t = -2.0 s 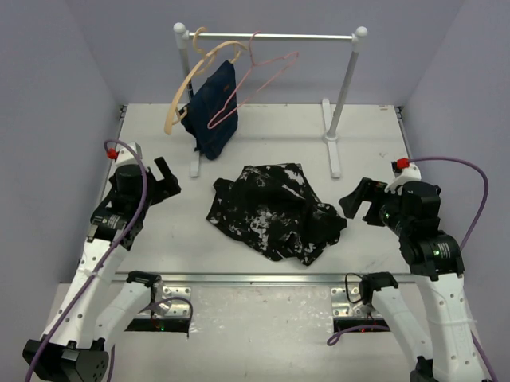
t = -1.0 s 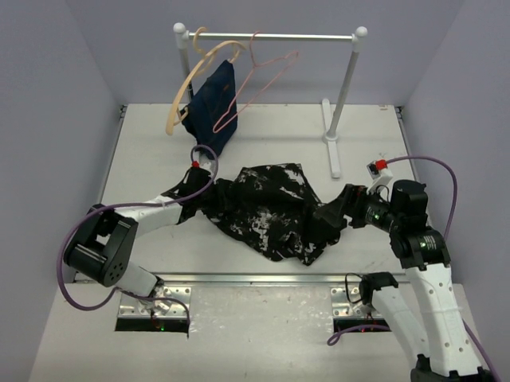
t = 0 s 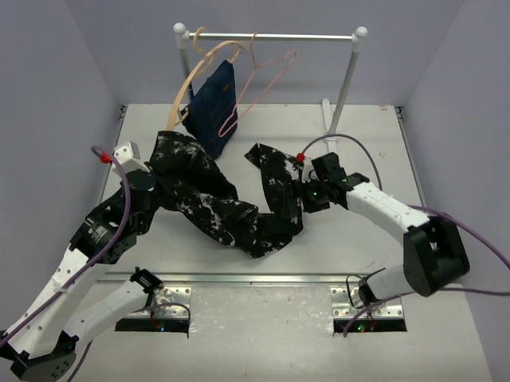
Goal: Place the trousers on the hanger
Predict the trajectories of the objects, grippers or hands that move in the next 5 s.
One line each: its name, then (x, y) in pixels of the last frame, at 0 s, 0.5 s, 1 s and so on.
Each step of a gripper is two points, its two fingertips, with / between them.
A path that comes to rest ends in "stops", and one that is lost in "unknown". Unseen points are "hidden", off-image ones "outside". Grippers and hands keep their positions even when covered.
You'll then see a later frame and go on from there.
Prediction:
black and white patterned trousers: (228, 201) (215, 191) (253, 121) (231, 144) (261, 197) (258, 195) (243, 184) (235, 181) (229, 189) (219, 205) (219, 205)
robot's left gripper: (170, 177)/(171, 176) (165, 160)/(166, 160) (183, 87)/(184, 87) (152, 138)/(153, 138) (173, 197)/(174, 197) (163, 192)/(164, 191) (133, 174)/(134, 173) (138, 170)/(139, 169) (117, 176)/(119, 175) (101, 178)/(102, 177) (102, 175)/(103, 175)
robot's right gripper: (283, 215)/(305, 210) (276, 218)/(276, 218) (356, 152)/(358, 152) (346, 157)/(363, 156) (275, 194)/(293, 184) (269, 210)/(269, 210) (306, 176)/(306, 176) (317, 136)/(317, 136) (306, 188)/(332, 179) (316, 224)/(340, 219) (319, 232)/(324, 231)

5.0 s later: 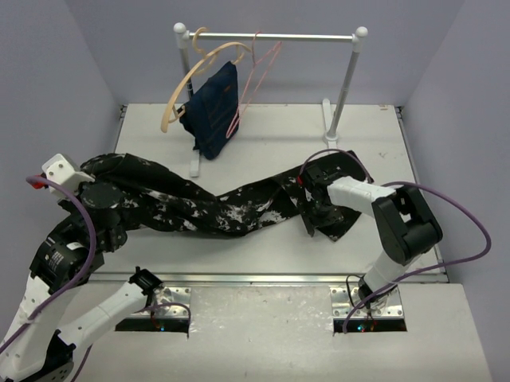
black and white patterned trousers: (219, 205) (218, 205) (230, 200) (226, 202) (225, 201) (260, 213) (263, 200) (262, 214) (261, 220) (262, 219) (266, 217)
robot's left gripper: (102, 176)/(103, 175) (100, 175)/(101, 174) (106, 177)/(107, 176) (116, 176)/(117, 175) (109, 172)/(111, 171) (161, 150)/(162, 149) (164, 140)/(167, 139) (118, 211)/(133, 184) (146, 219)/(166, 194) (168, 247)/(188, 225) (181, 233)/(184, 231)
robot's right gripper: (313, 234)/(329, 228) (333, 212)/(333, 212) (340, 109)/(360, 106) (317, 195)/(341, 195) (326, 195)/(327, 195) (369, 212)/(369, 212) (380, 212)/(386, 221) (365, 183)/(384, 201) (284, 208)/(307, 205) (299, 213)/(324, 217) (314, 210)/(339, 217)

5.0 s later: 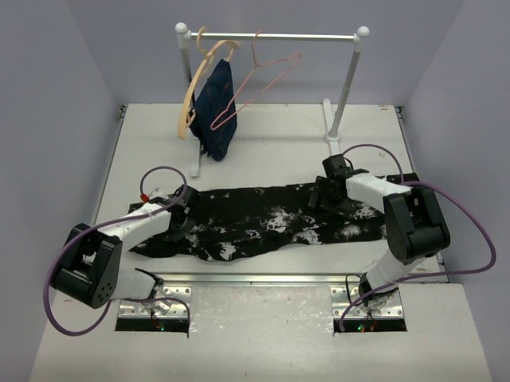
black and white patterned trousers: (265, 218) (277, 207) (274, 210) (272, 211) (271, 212) (270, 212) (269, 213) (269, 214) (265, 218) stops
robot's left gripper: (181, 235)/(184, 232) (182, 177)/(184, 176) (132, 205)/(151, 180) (156, 223)/(173, 200) (149, 238)/(165, 215) (136, 226)/(149, 201) (142, 207)/(162, 185) (147, 205)/(169, 185) (156, 207)/(176, 187) (209, 227)/(232, 213) (224, 237)/(236, 231)
robot's right gripper: (315, 209)/(339, 217) (312, 209)/(337, 216) (312, 206)/(337, 211) (299, 221)/(318, 220) (303, 227)/(327, 227) (342, 208)/(361, 222) (348, 214)/(352, 217) (358, 208)/(358, 208) (368, 212)/(368, 212) (365, 212)/(365, 212) (362, 209)/(362, 209)

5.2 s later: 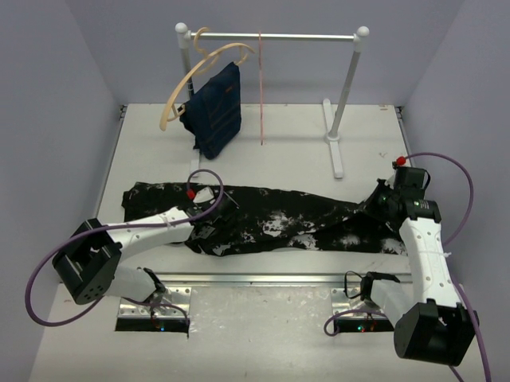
black and white patterned trousers: (263, 220) (263, 220) (261, 221) (259, 223) (257, 226) (257, 226) (252, 223) (227, 213) stops
robot's left gripper: (221, 241)/(238, 231) (223, 243)/(230, 240) (217, 224)/(217, 224) (213, 232)/(213, 232) (199, 247)/(214, 240) (199, 227)/(223, 212) (187, 229)/(205, 209) (149, 230)/(159, 206) (143, 237)/(153, 213) (145, 236)/(157, 212) (148, 235)/(160, 211)
robot's right gripper: (360, 208)/(360, 208) (358, 206)/(358, 206) (360, 206)/(360, 206) (365, 210)/(365, 210) (365, 209)/(381, 218) (363, 200)/(387, 215) (344, 226)/(368, 240) (303, 201)/(328, 202) (346, 195)/(360, 199) (352, 197)/(361, 199) (364, 202)/(364, 202)

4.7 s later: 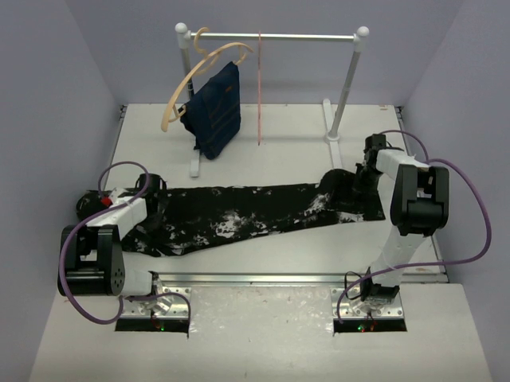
black and white patterned trousers: (224, 214) (224, 215) (228, 217) (229, 216) (231, 216) (247, 218) (258, 220) (255, 220) (229, 208) (211, 202) (211, 202)
robot's left gripper: (147, 236)/(159, 212) (148, 235)/(160, 211) (151, 234)/(163, 210) (152, 231)/(165, 207) (164, 226)/(181, 205) (151, 206)/(168, 184) (138, 233)/(150, 209) (149, 218)/(150, 216) (120, 166)/(121, 164) (145, 134)/(146, 133) (162, 149)/(163, 148)
robot's right gripper: (356, 199)/(357, 199) (372, 205)/(372, 205) (390, 213)/(391, 213) (377, 205)/(393, 211) (302, 195)/(328, 197) (322, 200)/(346, 209) (338, 204)/(362, 216) (295, 205)/(318, 206) (268, 218)/(294, 215) (213, 207)/(238, 208) (278, 229)/(303, 226)

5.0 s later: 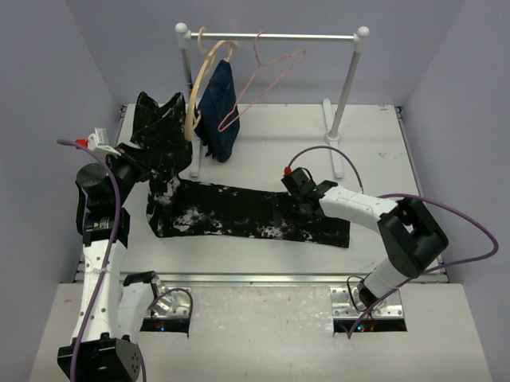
black and white patterned trousers: (211, 202) (200, 207) (187, 202) (180, 203) (194, 208) (199, 210) (202, 210) (210, 215) (212, 216) (212, 216) (217, 214)
robot's left gripper: (162, 148)/(163, 147) (155, 168)/(156, 166) (140, 143)/(141, 142) (158, 161)/(159, 161) (189, 171)/(190, 170) (192, 181)/(193, 180) (202, 187)/(204, 186) (232, 196)/(256, 188) (182, 187)/(202, 170) (158, 211)/(177, 190) (146, 221)/(164, 200)
robot's right gripper: (276, 226)/(301, 223) (261, 221)/(285, 217) (230, 220)/(254, 218) (236, 223)/(259, 223) (263, 210)/(285, 211) (272, 221)/(295, 219) (280, 216)/(303, 216) (292, 208)/(314, 211) (281, 207)/(300, 212) (267, 186)/(284, 192) (268, 200)/(268, 200)

